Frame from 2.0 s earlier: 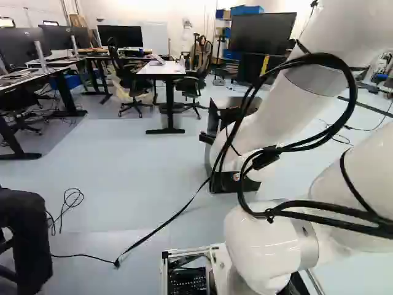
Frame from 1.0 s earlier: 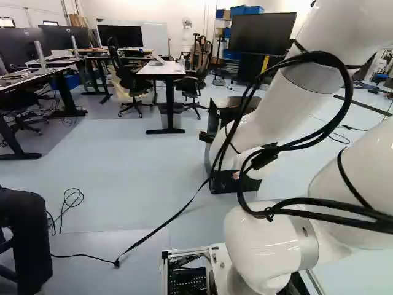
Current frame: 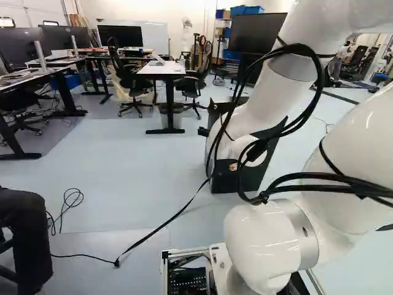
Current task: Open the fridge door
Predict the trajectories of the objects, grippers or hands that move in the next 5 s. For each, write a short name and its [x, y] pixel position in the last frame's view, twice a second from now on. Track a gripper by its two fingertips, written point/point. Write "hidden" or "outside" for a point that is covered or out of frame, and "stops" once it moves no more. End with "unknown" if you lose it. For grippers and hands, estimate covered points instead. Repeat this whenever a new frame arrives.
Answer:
robot gripper: [222, 124]/[244, 125] [220, 122]/[241, 124] [220, 120]/[239, 126] [219, 119]/[237, 126] [219, 118]/[234, 127] [218, 117]/[231, 128] [217, 116]/[228, 129] [216, 116]/[224, 130] [213, 116]/[219, 132] [210, 117]/[212, 133] [208, 118]/[208, 133]

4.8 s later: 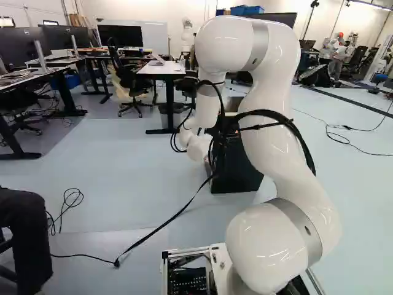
black mini fridge door: [244, 155] [244, 155] [244, 155] [244, 155] [244, 155] [244, 155] [245, 157] [247, 161] [250, 165] [252, 169] [255, 171]
robot gripper: [208, 118]/[209, 133] [208, 117]/[207, 132] [212, 115]/[211, 129] [216, 113]/[215, 127] [221, 112]/[219, 127] [223, 113]/[222, 127] [226, 116]/[225, 130] [229, 121]/[227, 136] [233, 126]/[231, 141] [238, 130]/[236, 146] [241, 133]/[240, 149]

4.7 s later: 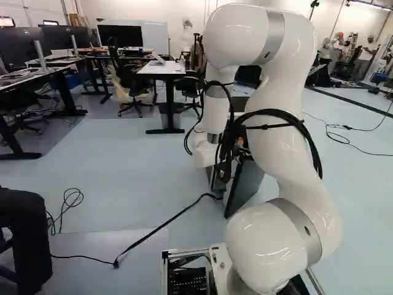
black mini fridge door: [254, 170] [256, 172] [259, 174] [260, 175] [261, 175] [263, 176] [270, 177] [280, 179] [290, 178] stops
black cable: [133, 246] [133, 246] [134, 245] [134, 245] [134, 245] [134, 245] [135, 244] [137, 245] [139, 252] stops
robot gripper: [240, 132]/[238, 148] [242, 134]/[241, 150] [245, 136]/[243, 152] [244, 132]/[243, 148] [248, 124]/[246, 140] [255, 118]/[253, 134] [264, 114]/[262, 129] [273, 112]/[270, 126] [279, 111]/[276, 125] stops

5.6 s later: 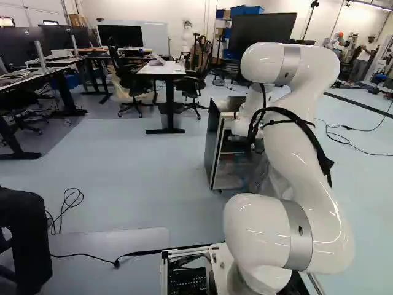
black cable: [139, 253] [141, 255] [143, 257] [144, 259] stops
robot gripper: [281, 111]/[279, 125] [287, 110]/[284, 124] [286, 111]/[283, 125] [283, 112]/[281, 126] [281, 112]/[278, 127] [271, 114]/[270, 129] [268, 114]/[267, 130] [266, 113]/[266, 128] [263, 111]/[265, 127] [258, 111]/[264, 125] [249, 112]/[260, 125]

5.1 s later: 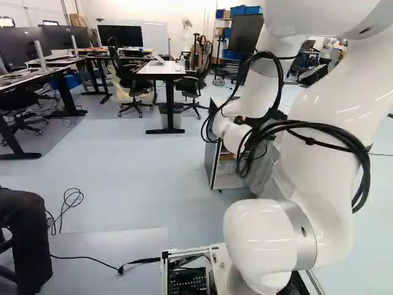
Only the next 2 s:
robot gripper: [247, 112]/[260, 125] [235, 118]/[254, 126] [228, 124]/[250, 127] [226, 128]/[250, 129] [226, 130]/[251, 130]

